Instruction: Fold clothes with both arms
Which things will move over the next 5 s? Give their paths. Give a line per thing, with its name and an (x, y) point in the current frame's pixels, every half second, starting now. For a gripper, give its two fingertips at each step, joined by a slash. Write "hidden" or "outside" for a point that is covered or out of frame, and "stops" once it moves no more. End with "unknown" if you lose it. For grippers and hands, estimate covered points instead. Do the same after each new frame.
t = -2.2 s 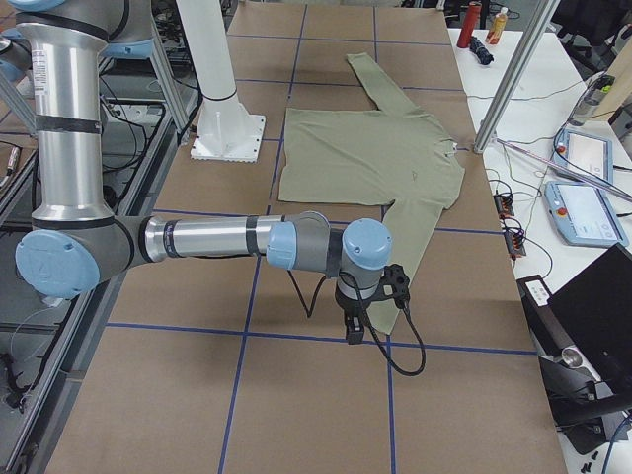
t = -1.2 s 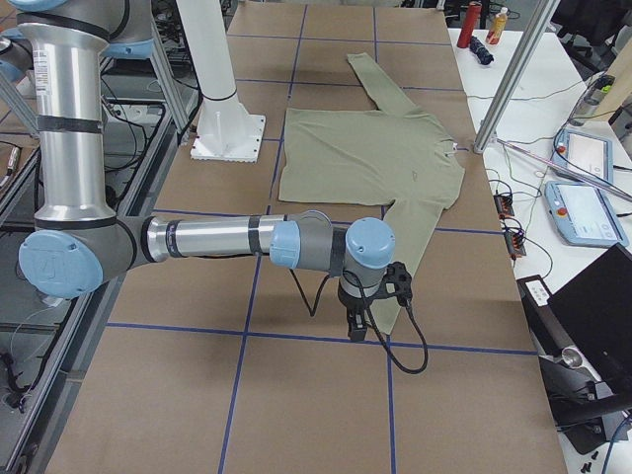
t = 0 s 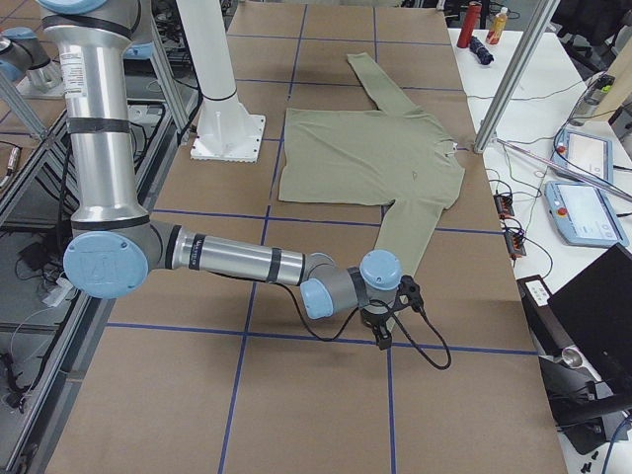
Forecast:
robot's right gripper: (368, 312)/(379, 342) (368, 311)/(379, 340) (366, 306)/(377, 334) (365, 310)/(375, 338) (365, 315)/(372, 335) (368, 325)/(368, 325) (367, 319)/(368, 321) (366, 308)/(374, 329) (376, 299)/(385, 327) (372, 306)/(381, 335) (372, 308)/(381, 336)

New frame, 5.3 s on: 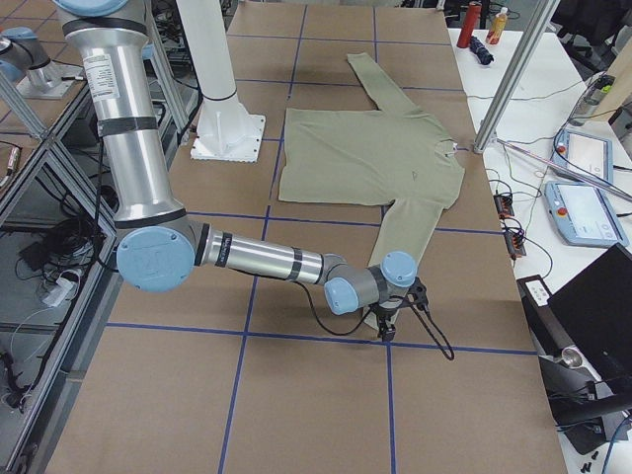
olive green long-sleeve shirt: (377, 166) (377, 166) (377, 166) (377, 166) (377, 166) (377, 166) (377, 166) (377, 165) (376, 161) (375, 157) (374, 154)
robot's right gripper: (372, 307)/(381, 335) (371, 307)/(380, 335) (371, 309)/(379, 333) (371, 309)/(378, 333) (370, 309)/(377, 332) (372, 316)/(375, 327) (374, 317)/(375, 319) (390, 283)/(391, 284) (415, 213)/(415, 215) (412, 155)/(413, 156) (401, 121)/(401, 122)

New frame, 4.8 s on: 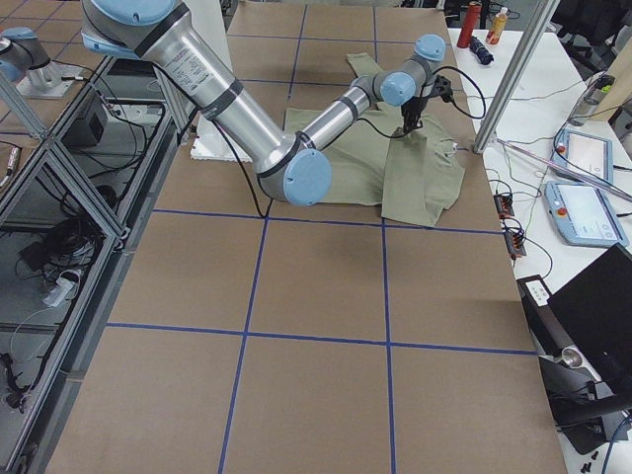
robot's left gripper: outside outside outside outside outside outside (371, 4)/(369, 12) (358, 30)/(361, 37) (353, 43)/(355, 50) (354, 45)/(357, 53) (353, 49)/(356, 58)
robot's right gripper: (405, 131)/(406, 132) (391, 117)/(392, 118) (375, 117)/(375, 118) (366, 98)/(369, 105) (362, 88)/(368, 104) (375, 93)/(379, 110) (386, 108)/(390, 125) (386, 134)/(391, 152) (379, 142)/(385, 161) stops

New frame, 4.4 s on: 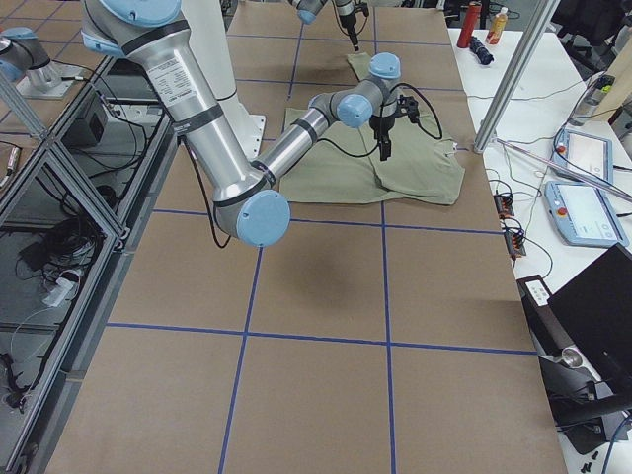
robot's left gripper: (353, 44)/(356, 53) (354, 48)/(357, 57) (352, 50)/(355, 59) (352, 51)/(355, 60) (351, 52)/(355, 60) (351, 54)/(355, 61) (352, 57)/(354, 61) (353, 58)/(354, 60) (354, 58)/(354, 59) (365, 63)/(365, 63) (384, 72)/(384, 72)
robot's right gripper: (377, 140)/(383, 160) (376, 138)/(382, 158) (375, 139)/(381, 159) (373, 139)/(379, 159) (372, 139)/(378, 159) (372, 139)/(378, 159) (372, 139)/(378, 159) (372, 140)/(377, 159) (371, 141)/(377, 161) (373, 145)/(378, 166) (378, 158)/(382, 179)

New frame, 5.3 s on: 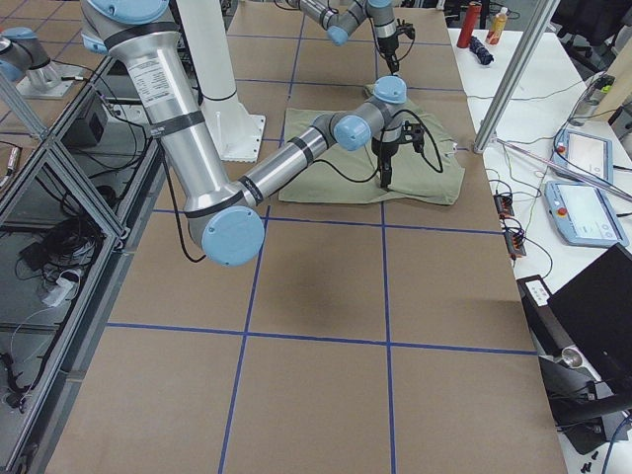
robot's left gripper: (394, 81)/(394, 81) (403, 111)/(403, 111) (383, 142)/(383, 142) (376, 157)/(377, 157) (368, 158)/(373, 162) (368, 134)/(369, 141) (355, 96)/(352, 102) (349, 86)/(346, 92) (344, 80)/(341, 86) stops
robot's right gripper: (380, 164)/(384, 186) (377, 184)/(380, 208) (373, 203)/(376, 229) (372, 205)/(375, 230) (372, 199)/(375, 224) (372, 195)/(375, 221) (367, 190)/(370, 216) (351, 193)/(352, 218) (319, 190)/(318, 213) (295, 183)/(293, 204) (296, 176)/(293, 195)

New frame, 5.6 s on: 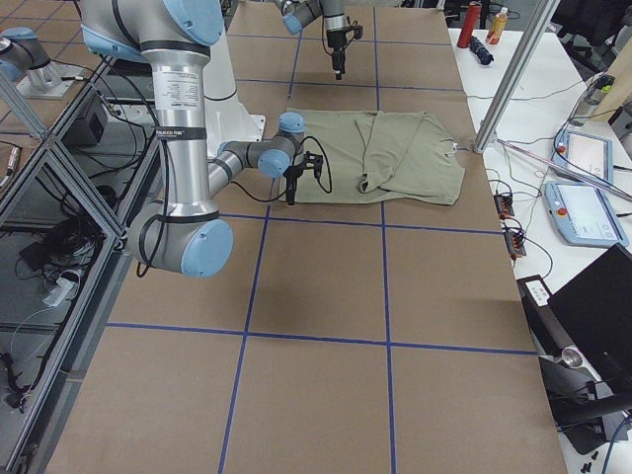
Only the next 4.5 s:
robot's left gripper: (343, 76)/(339, 81) (342, 76)/(339, 81) (342, 75)/(339, 81) (342, 74)/(338, 79) (342, 74)/(338, 79) (336, 76)/(334, 81) (304, 96)/(304, 103) (294, 104)/(295, 115) stops
robot's right gripper: (294, 186)/(291, 204) (289, 188)/(287, 205) (287, 191)/(285, 206) (286, 195)/(285, 205) (285, 197)/(285, 197) (285, 187)/(285, 187) (288, 181)/(288, 181) (290, 175)/(290, 176) stops

